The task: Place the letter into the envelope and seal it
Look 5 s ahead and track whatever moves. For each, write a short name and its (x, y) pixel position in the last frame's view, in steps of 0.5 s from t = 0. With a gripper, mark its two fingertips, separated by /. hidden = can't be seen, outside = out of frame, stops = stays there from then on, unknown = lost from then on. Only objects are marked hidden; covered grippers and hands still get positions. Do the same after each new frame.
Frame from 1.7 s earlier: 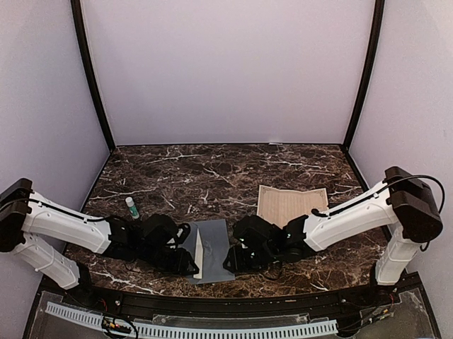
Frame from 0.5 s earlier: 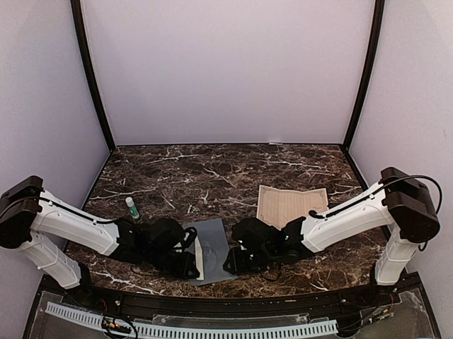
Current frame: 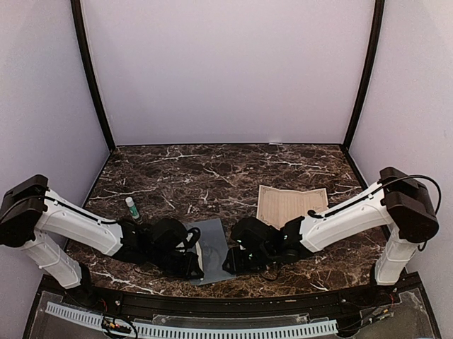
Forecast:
robot's left gripper: (202, 275)/(203, 275) (192, 270)/(201, 270) (193, 266)/(204, 267) (197, 267)/(207, 267) (199, 267)/(208, 267) (192, 260)/(206, 260) (189, 241)/(203, 240) (196, 243)/(209, 242) (201, 243)/(213, 241) (204, 242)/(216, 240) (197, 239)/(211, 238)
robot's right gripper: (223, 268)/(234, 268) (224, 268)/(234, 268) (225, 267)/(237, 267) (221, 268)/(232, 268) (220, 268)/(231, 268) (222, 265)/(235, 265) (228, 249)/(242, 249) (222, 245)/(235, 246) stops

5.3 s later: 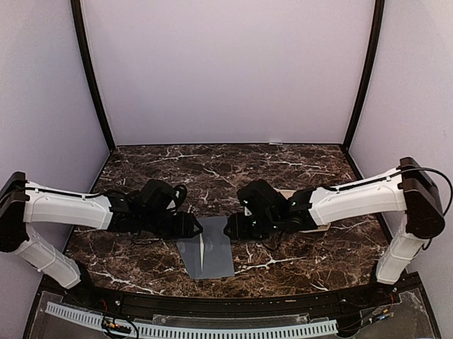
cream letter sheet: (292, 209) (292, 209) (292, 209) (292, 209) (295, 202) (304, 184) (271, 190) (222, 214) (220, 211) (217, 218) (214, 218)
robot's left gripper: (186, 232)/(202, 230) (162, 207)/(181, 202) (165, 205)/(181, 198) (166, 205)/(180, 197) (166, 206)/(180, 197) (163, 192)/(173, 185) (173, 187)/(180, 183) (177, 168)/(185, 171) (200, 193)/(199, 199) (198, 197)/(198, 197) (193, 200)/(193, 200)
robot's right gripper: (226, 230)/(240, 231) (289, 202)/(311, 208) (323, 204)/(340, 213) (320, 209)/(332, 216) (320, 214)/(321, 214) (327, 171)/(327, 171) (276, 178)/(276, 178) (255, 201)/(255, 201) (260, 200)/(260, 200) (260, 204)/(259, 203) (276, 174)/(277, 171)

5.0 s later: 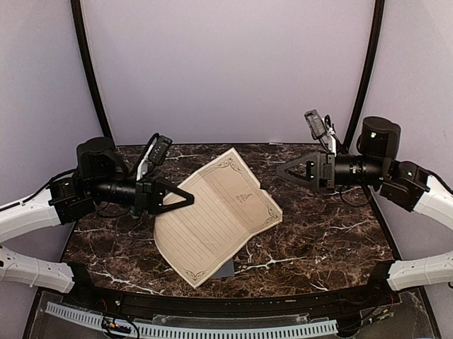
cream letter sheet: (214, 218) (214, 216) (214, 226) (212, 231) (212, 233) (212, 232) (227, 203) (236, 193) (223, 197) (217, 198) (228, 196)
robot's left gripper: (193, 200)/(193, 200) (194, 198)/(194, 198) (200, 201)/(200, 201) (203, 202)/(203, 202) (205, 204)/(205, 205) (205, 203)/(205, 203) (185, 176)/(191, 179) (164, 179)/(175, 175) (178, 191)/(185, 187) (204, 199)/(202, 203) (211, 198)/(206, 202)
robot's right gripper: (277, 172)/(279, 169) (250, 202)/(262, 199) (244, 206)/(247, 201) (228, 216)/(228, 212) (226, 217)/(226, 215) (224, 218)/(224, 218) (246, 191)/(246, 191) (258, 183)/(258, 183) (251, 187)/(251, 187) (244, 183)/(244, 183) (240, 185)/(240, 185)

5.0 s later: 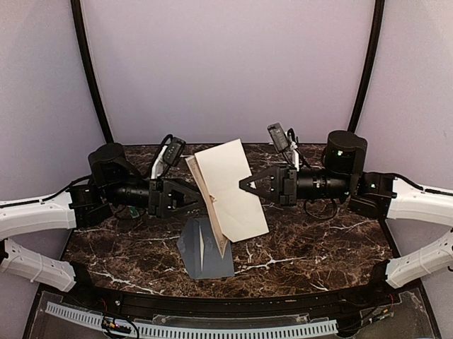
cream letter sheet: (228, 196) (229, 194) (229, 193) (228, 192) (227, 190) (226, 187) (225, 184) (226, 179) (228, 177) (229, 175) (230, 173)
robot's left gripper: (210, 198)/(205, 202) (215, 195)/(211, 198) (216, 193)/(213, 194) (217, 194)/(216, 194) (216, 192)/(216, 192) (215, 189)/(214, 189) (214, 186)/(210, 188) (216, 199)/(215, 199) (220, 207)/(219, 208) (222, 214)/(220, 216) (223, 215)/(221, 217)
robot's right gripper: (240, 185)/(240, 185) (238, 186)/(238, 186) (237, 185)/(237, 185) (236, 184)/(236, 184) (238, 182)/(239, 181) (242, 184)/(243, 183) (234, 195)/(234, 195) (235, 189)/(235, 189) (236, 187)/(236, 187) stops

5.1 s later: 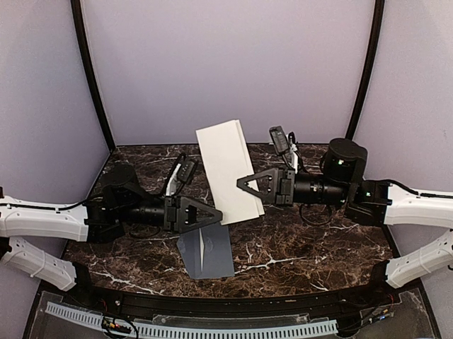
cream letter sheet: (230, 172) (231, 171) (227, 181) (221, 183) (212, 173) (208, 168) (206, 167) (205, 166) (206, 165) (200, 160) (196, 159)
robot's left gripper: (223, 215)/(221, 217) (227, 218)/(225, 220) (209, 191)/(205, 193) (212, 183)/(212, 183) (200, 168)/(200, 167) (193, 161)/(193, 160) (192, 162)/(192, 162) (191, 159)/(191, 159) (192, 159)/(192, 159) (185, 154)/(185, 154) (182, 152)/(182, 152)
robot's right gripper: (238, 184)/(238, 184) (239, 180)/(239, 180) (238, 189)/(238, 189) (233, 203)/(233, 202) (240, 202)/(243, 202) (222, 205)/(225, 207) (228, 199)/(228, 199) (214, 202)/(217, 204) (212, 205)/(212, 205) (215, 210)/(215, 210) (227, 209)/(230, 211)

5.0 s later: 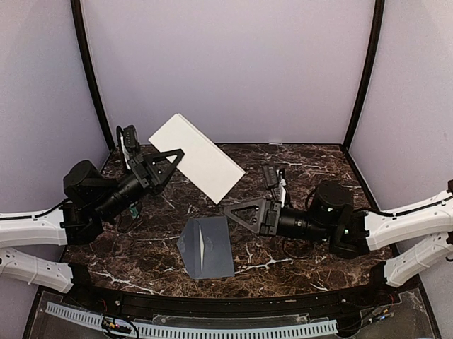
cream letter sheet: (196, 158) (205, 171) (213, 184) (221, 185) (227, 174) (227, 174) (226, 175) (225, 177) (225, 181) (223, 187) (221, 194)
robot's left gripper: (182, 152)/(182, 152) (193, 171)/(193, 171) (205, 185)/(205, 185) (211, 192)/(208, 192) (212, 201)/(211, 201) (214, 202)/(214, 202) (215, 199)/(214, 199) (212, 193)/(211, 193) (209, 188)/(208, 188) (200, 159)/(199, 157) (197, 137)/(200, 137)
robot's right gripper: (224, 210)/(226, 211) (244, 198)/(248, 195) (235, 213)/(235, 210) (237, 203)/(237, 203) (238, 199)/(238, 199) (238, 198)/(238, 198) (238, 200)/(238, 200) (236, 203)/(236, 203) (236, 204)/(236, 204) (235, 211)/(235, 211) (234, 219)/(234, 219)

